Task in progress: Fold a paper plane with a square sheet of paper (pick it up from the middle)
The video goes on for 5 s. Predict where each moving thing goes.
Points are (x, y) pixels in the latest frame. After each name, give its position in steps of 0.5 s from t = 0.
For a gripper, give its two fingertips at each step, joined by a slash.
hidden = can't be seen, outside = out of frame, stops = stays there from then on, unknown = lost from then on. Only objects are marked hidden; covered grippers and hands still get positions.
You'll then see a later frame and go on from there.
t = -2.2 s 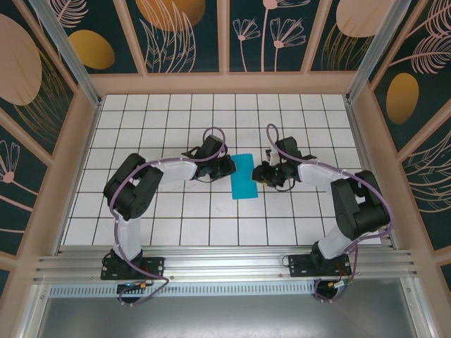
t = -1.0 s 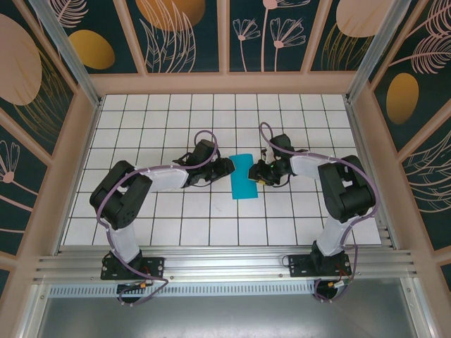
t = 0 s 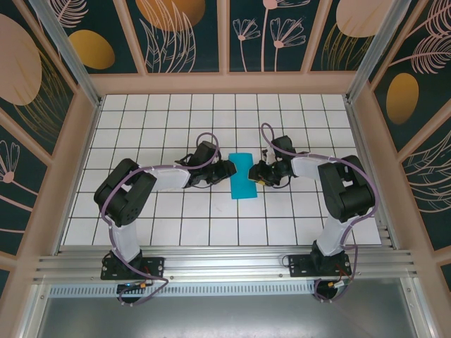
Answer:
robot's left gripper: (227, 175)/(234, 171) (227, 180)/(234, 175) (229, 181)/(235, 177) (231, 181)/(236, 178) (232, 179)/(237, 176) (234, 176)/(238, 173) (238, 171)/(239, 170) (239, 170)/(240, 169) (239, 171)/(239, 170) (235, 172)/(239, 170) (215, 163)/(225, 158)
robot's right gripper: (249, 178)/(255, 181) (249, 178)/(255, 181) (249, 178)/(255, 181) (249, 178)/(255, 181) (249, 178)/(255, 181) (250, 176)/(256, 179) (252, 177)/(261, 180) (235, 197)/(247, 186) (235, 190)/(244, 181) (240, 183)/(240, 183) (235, 178)/(235, 178)

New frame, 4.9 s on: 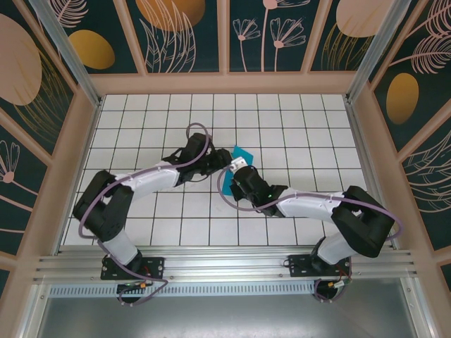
robot's left gripper: (220, 164)/(229, 159) (214, 174)/(215, 173) (221, 182)/(221, 182) (223, 190)/(224, 190) (224, 189)/(225, 189) (225, 189)/(225, 188) (225, 188)/(226, 188) (225, 188)/(226, 188) (225, 188)/(226, 187) (228, 175)/(230, 175) (237, 173)/(237, 172)
robot's right gripper: (235, 178)/(236, 178) (229, 184)/(230, 184) (231, 184)/(231, 184) (232, 187)/(233, 187) (239, 183)/(240, 183) (243, 184)/(244, 184) stops

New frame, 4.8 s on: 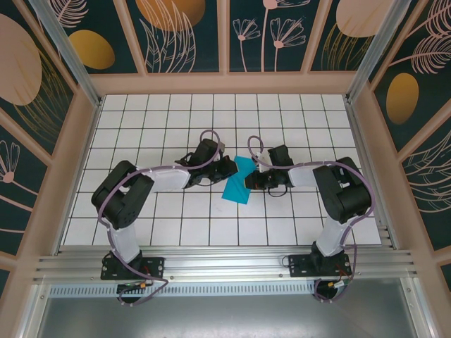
robot's right gripper: (244, 184)/(246, 184) (244, 184)/(246, 184) (243, 183)/(246, 183) (243, 171)/(247, 171) (236, 187)/(236, 187) (238, 193)/(239, 193) (240, 194)/(241, 194) (239, 191)/(240, 191) (240, 194)/(242, 195) (243, 201)/(244, 202) (239, 182)/(241, 183)

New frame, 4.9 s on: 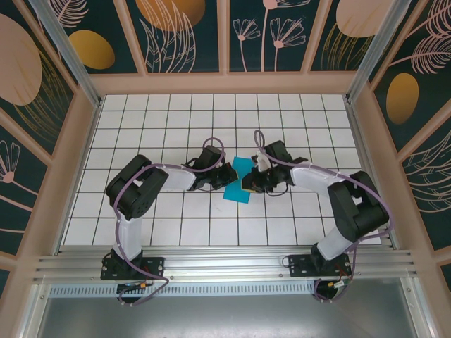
robot's left gripper: (236, 178)/(237, 178) (236, 178)/(237, 178) (236, 178)/(237, 178) (236, 178)/(237, 178) (236, 178)/(237, 178) (236, 178)/(237, 178) (236, 178)/(237, 178) (237, 175)/(238, 174) (242, 187)/(242, 187) (241, 187)/(242, 187) (234, 179)/(235, 179)
robot's right gripper: (242, 188)/(244, 189) (241, 195)/(243, 195) (242, 195)/(244, 196) (244, 199)/(246, 200) (246, 201)/(248, 202) (244, 192)/(245, 192) (244, 201)/(245, 202) stops

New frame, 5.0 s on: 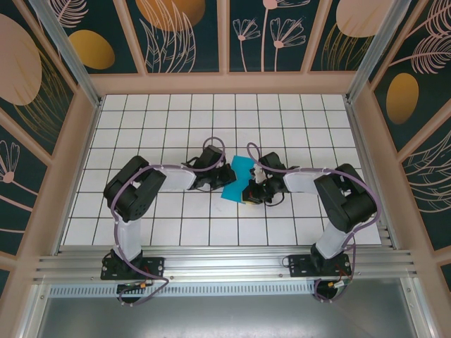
robot's left gripper: (233, 179)/(234, 178) (226, 172)/(227, 171) (230, 166)/(231, 166) (237, 180)/(238, 179) (233, 177)/(234, 177) (223, 168)/(225, 168) (234, 170)/(235, 170) (234, 179)/(234, 179) stops
robot's right gripper: (243, 201)/(243, 201) (243, 201)/(243, 201) (243, 201)/(243, 201) (243, 201)/(243, 201) (243, 200)/(243, 200) (243, 200)/(243, 200) (242, 200)/(243, 200) (239, 191)/(240, 192) (236, 190)/(237, 190) (239, 194)/(240, 194) (243, 202)/(245, 202)

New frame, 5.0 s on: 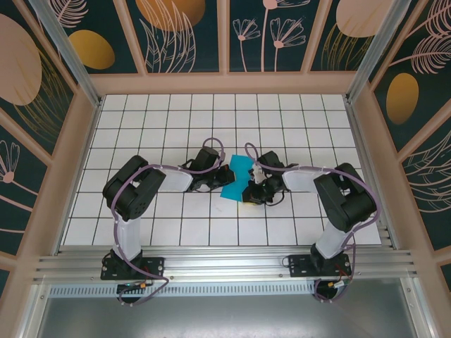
folded blue paper: (237, 178) (237, 178) (237, 178) (237, 178) (237, 177) (236, 176) (243, 175) (260, 173) (260, 175) (246, 177) (244, 176)
robot's left gripper: (233, 179)/(234, 178) (234, 178)/(234, 178) (234, 178)/(234, 178) (233, 179)/(234, 179) (233, 179)/(234, 179) (232, 177)/(234, 176) (222, 170)/(227, 168) (194, 158)/(200, 155) (168, 163)/(175, 158) (168, 165)/(175, 159) (227, 159)/(231, 158)
robot's right gripper: (243, 202)/(245, 202) (249, 183)/(255, 186) (245, 181)/(252, 184) (243, 180)/(249, 184) (241, 181)/(247, 185) (240, 182)/(243, 185) (243, 178)/(243, 179) (263, 151)/(263, 151) (259, 177)/(261, 176) (223, 177)/(236, 175) (261, 174)/(269, 178)

